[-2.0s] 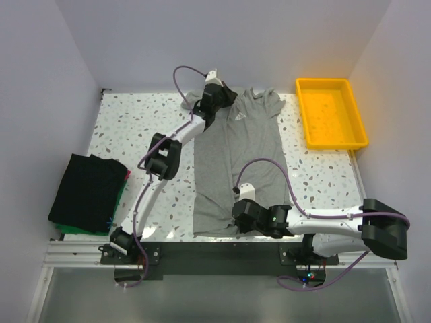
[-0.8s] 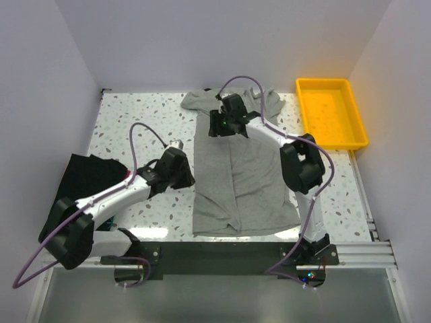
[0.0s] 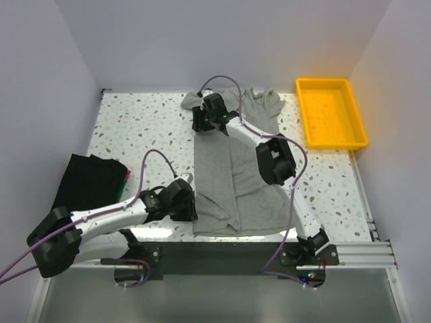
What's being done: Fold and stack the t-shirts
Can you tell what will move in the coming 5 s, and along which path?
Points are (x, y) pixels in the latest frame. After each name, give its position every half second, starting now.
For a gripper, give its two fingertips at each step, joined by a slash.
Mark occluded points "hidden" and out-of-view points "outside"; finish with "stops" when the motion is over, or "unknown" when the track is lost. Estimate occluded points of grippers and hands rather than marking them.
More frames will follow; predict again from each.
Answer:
robot's left gripper: (189, 217)/(197, 218) (199, 228)/(200, 228) (192, 233)/(192, 233) (181, 241)/(183, 241) (195, 217)/(204, 218) (210, 219)/(218, 221) (220, 233)/(221, 233) (223, 233)/(226, 235) (224, 229)/(229, 232) (230, 229)/(235, 232) (258, 226)/(266, 231)
robot's right gripper: (194, 127)/(202, 126) (193, 128)/(202, 127) (193, 128)/(201, 126) (190, 128)/(200, 126) (196, 120)/(210, 118) (250, 151)/(265, 153) (266, 186)/(281, 190) (274, 208)/(287, 214) (279, 224)/(289, 231) (284, 227)/(284, 227) (282, 226)/(284, 228)

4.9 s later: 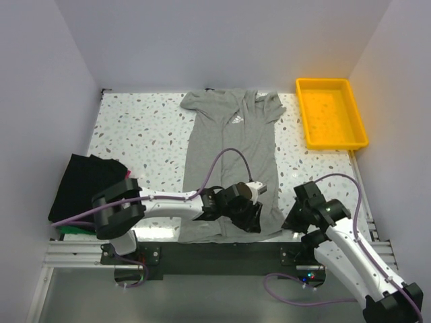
robot's left gripper: (253, 226)/(260, 231) (268, 225)/(278, 232) (277, 223)/(288, 231) (282, 221)/(290, 229) (281, 222)/(289, 231) (284, 223)/(291, 230) (278, 225)/(279, 226) (264, 217)/(265, 217) (260, 214)/(260, 214) stops
robot's right gripper: (283, 227)/(284, 228) (284, 193)/(292, 198) (281, 114)/(290, 120) (276, 109)/(284, 113) (274, 109)/(283, 113) (273, 109)/(281, 113) (271, 111)/(280, 114) (268, 115)/(275, 118) (276, 110)/(281, 113) (280, 111)/(284, 113) (280, 109)/(282, 110)

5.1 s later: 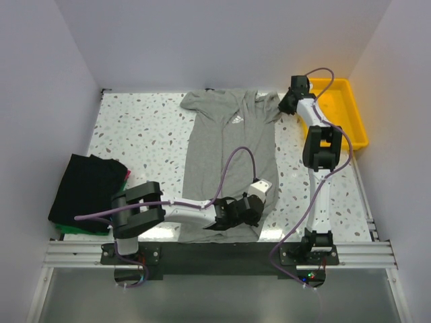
grey t-shirt: (232, 165) (232, 165) (232, 164) (229, 164) (224, 164) (220, 165) stops
robot's left gripper: (261, 213)/(262, 213) (269, 213)/(269, 213) (278, 222)/(278, 223) (266, 223)/(266, 223) (250, 225)/(250, 225) (240, 228)/(241, 228) (231, 232)/(232, 232) (227, 234)/(228, 234) (225, 234)/(225, 234) (225, 234)/(226, 234) (212, 224)/(226, 227)
robot's right gripper: (281, 109)/(282, 110) (284, 104)/(284, 104) (284, 95)/(284, 95) (280, 89)/(280, 89) (258, 88)/(258, 88) (245, 84)/(245, 84) (233, 87)/(233, 87) (225, 93)/(225, 93) (221, 92)/(221, 92) (213, 101)/(216, 101) (210, 97)/(226, 97)

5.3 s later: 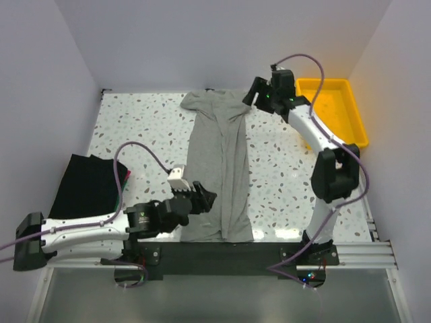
robot's left gripper: (202, 194)/(216, 194) (213, 143)/(223, 143) (220, 140)/(229, 140) (221, 145)/(226, 145) (219, 144)/(220, 145) (218, 143)/(220, 143) (211, 130)/(221, 129) (174, 179)/(188, 177) (177, 205)/(189, 203) (184, 220)/(194, 219) (188, 231)/(194, 230)
robot's right gripper: (242, 102)/(256, 107) (247, 177)/(260, 181) (248, 211)/(259, 214) (243, 222)/(253, 224) (246, 232)/(247, 232) (253, 235)/(254, 236) (254, 228)/(261, 228) (245, 213)/(252, 212) (238, 217)/(245, 216) (229, 228)/(236, 226) (227, 232)/(233, 229)

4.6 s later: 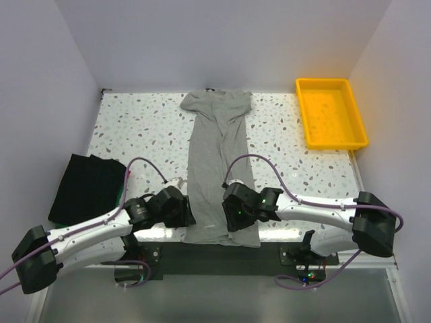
grey t-shirt: (220, 169) (220, 169) (220, 168) (219, 169) (218, 169) (218, 169) (218, 169) (220, 175) (221, 181) (218, 164) (219, 152)
robot's left gripper: (184, 223)/(195, 222) (190, 231)/(193, 231) (198, 222)/(198, 222) (186, 232)/(186, 232) (184, 235)/(184, 235) (184, 236)/(184, 236) (184, 236)/(184, 236) (192, 235)/(192, 235) (197, 256)/(197, 256) (198, 211)/(198, 211) (199, 170)/(199, 170)
robot's right gripper: (228, 229)/(235, 227) (227, 232)/(232, 230) (228, 228)/(228, 228) (221, 233)/(221, 233) (223, 229)/(233, 225) (247, 235)/(259, 236) (244, 238)/(249, 239) (251, 233)/(251, 233) (259, 239)/(259, 239) (247, 207)/(247, 207) (244, 161)/(244, 161)

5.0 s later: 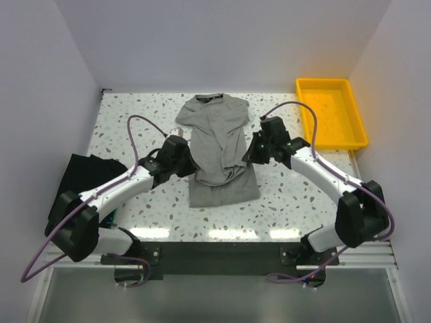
robot's left gripper: (198, 168)/(198, 168) (195, 156)/(195, 156) (193, 155)/(193, 155) (180, 148)/(189, 143) (209, 173)/(209, 173) (212, 155)/(212, 155) (204, 136)/(205, 136) (190, 179)/(195, 177) (187, 200)/(197, 196) (193, 198)/(200, 196) (195, 196)/(195, 196)
robot's right gripper: (244, 159)/(244, 159) (244, 149)/(244, 149) (247, 147)/(248, 147) (244, 136)/(254, 141) (230, 154)/(241, 155) (228, 161)/(239, 161) (228, 153)/(240, 154) (246, 159)/(259, 161) (256, 187)/(268, 191) (254, 185)/(261, 189) (258, 189)/(258, 189)

